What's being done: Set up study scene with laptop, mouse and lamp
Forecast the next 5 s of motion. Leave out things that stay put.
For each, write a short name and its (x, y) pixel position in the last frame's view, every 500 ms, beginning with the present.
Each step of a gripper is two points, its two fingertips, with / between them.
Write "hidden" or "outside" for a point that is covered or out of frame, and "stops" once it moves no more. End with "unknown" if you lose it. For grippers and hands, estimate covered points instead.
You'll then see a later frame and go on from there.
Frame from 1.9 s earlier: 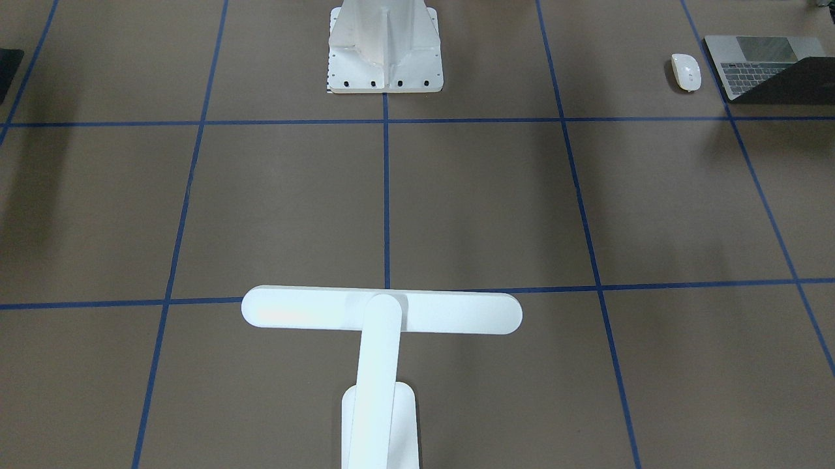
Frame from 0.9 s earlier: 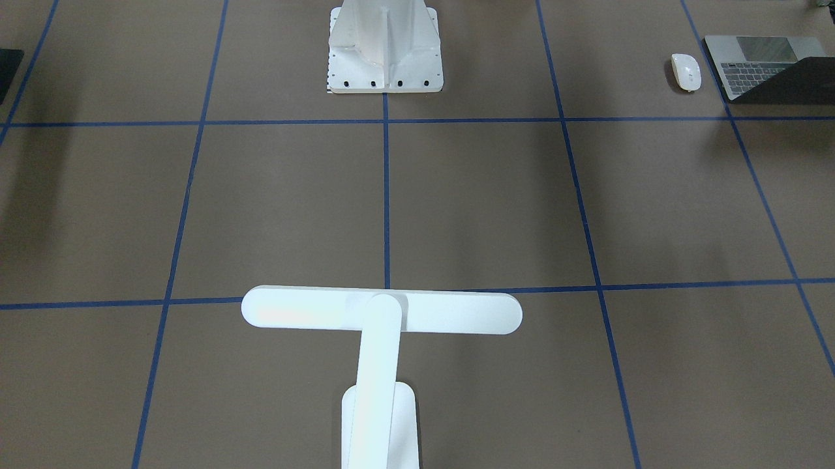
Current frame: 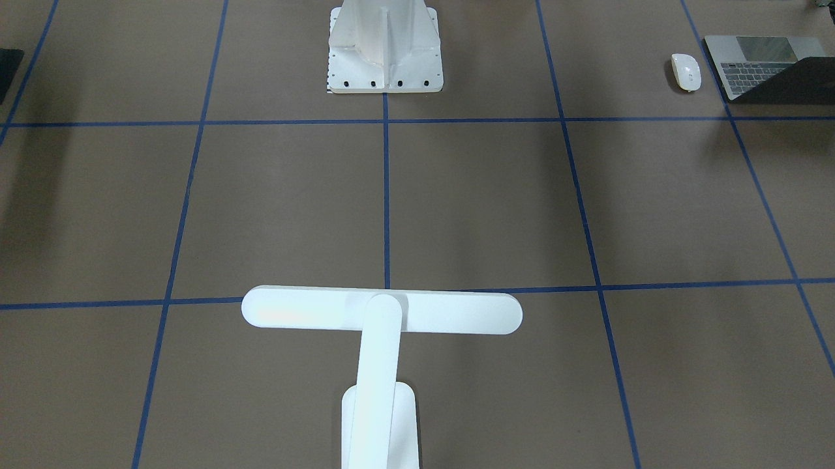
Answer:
grey laptop: (780, 73) (780, 73) (780, 73) (780, 73) (780, 73) (780, 73) (782, 72) (785, 78) (795, 101) (799, 124) (758, 147)

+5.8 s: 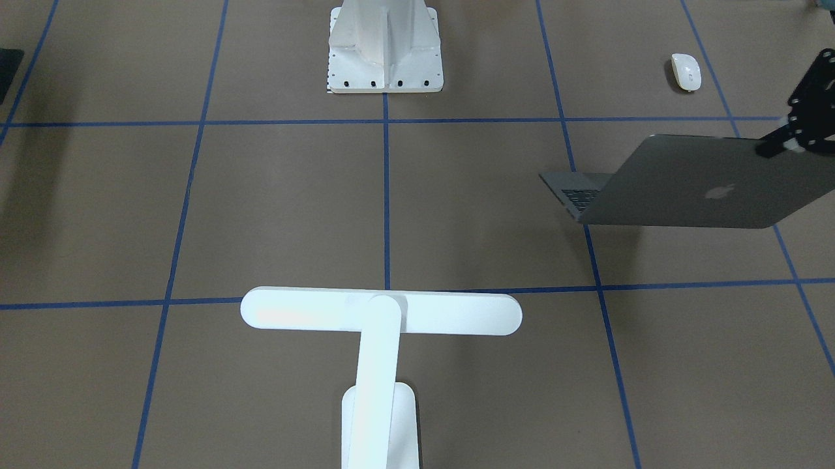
grey laptop: (694, 182) (613, 199) (546, 221) (500, 249) (478, 263) stops
robot's left gripper: (740, 152)/(741, 155) (618, 167)/(619, 170) (538, 228)/(539, 230) (502, 262)/(503, 264) (489, 291)/(489, 294) (490, 293)/(491, 300) (489, 272)/(496, 317) (547, 228)/(550, 284) (655, 177)/(646, 214) (754, 170)/(732, 192) outside/(810, 178)

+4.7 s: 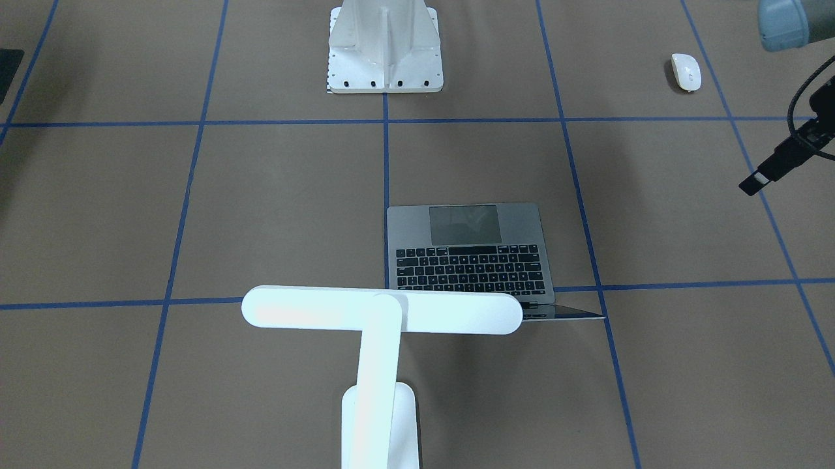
robot's left gripper: (791, 174)/(761, 190) outside outside outside outside outside outside stops

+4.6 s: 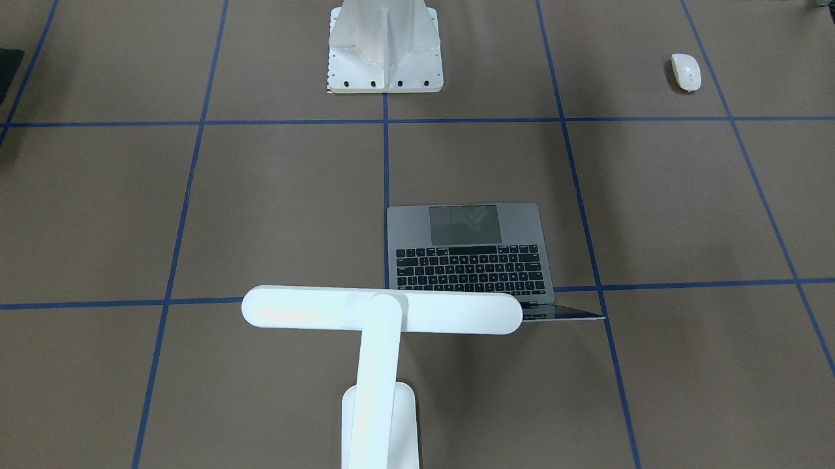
black mouse pad: (5, 72) (6, 71) (7, 70) (7, 70) (8, 70) (9, 81) (15, 109) (39, 170) (75, 221) (165, 232) (237, 207)
robot's right gripper: outside outside outside outside outside outside outside outside (37, 202)/(37, 202) (146, 218)/(146, 218) (244, 175)/(243, 175)

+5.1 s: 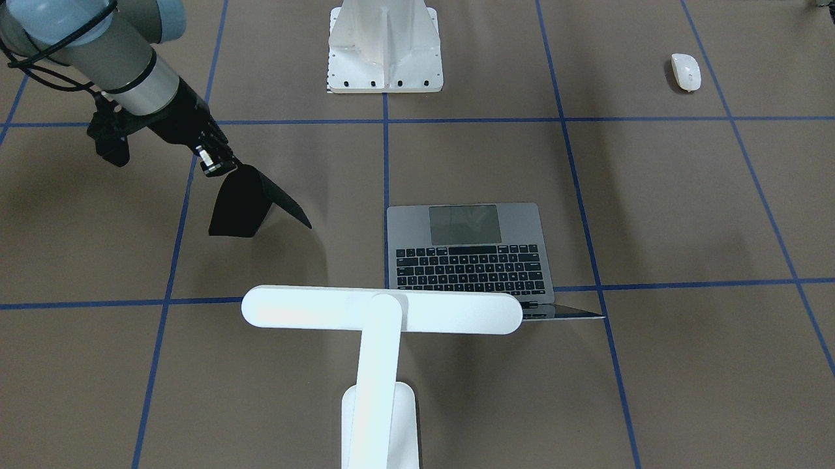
black mouse pad: (252, 201) (300, 218) (312, 240) (320, 262) (321, 275) (318, 285) (316, 290) stops
robot's left gripper: outside outside outside outside outside outside outside outside outside outside/(827, 97) (798, 106)/(761, 97)
robot's right gripper: (256, 166)/(256, 166) (299, 207)/(299, 207) (307, 257)/(307, 257) (324, 284)/(324, 284) (328, 295)/(328, 295) (320, 300)/(320, 300) (324, 312)/(317, 287) (294, 309)/(270, 272) (210, 287)/(172, 263) (89, 265)/(38, 255) outside

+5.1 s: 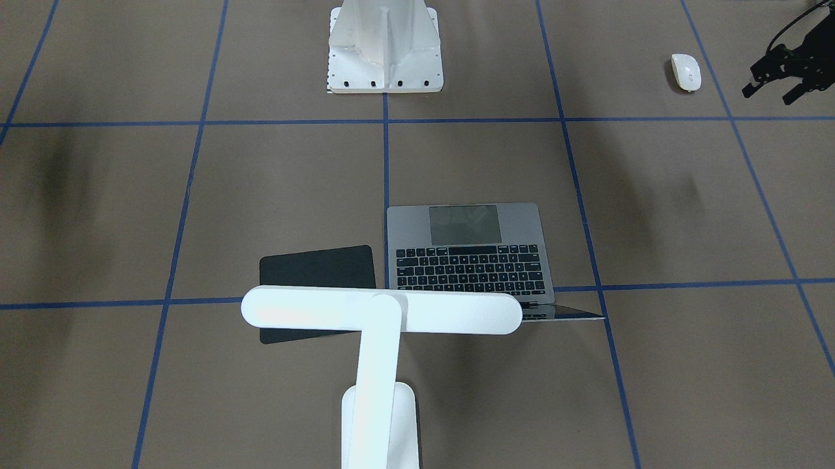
white computer mouse: (686, 72) (686, 72) (686, 72) (686, 72) (681, 72) (683, 71) (682, 64) (680, 54) (660, 58) (622, 79) (596, 94)
robot's left gripper: (785, 102)/(747, 95) (748, 81)/(711, 77) (737, 71)/(700, 68) (713, 70)/(677, 68) (691, 67)/(657, 65) (697, 64)/(666, 63) (690, 64)/(667, 63) (685, 42)/(663, 39) (661, 41)/(640, 36) (623, 71)/(602, 66) (584, 101)/(561, 95)

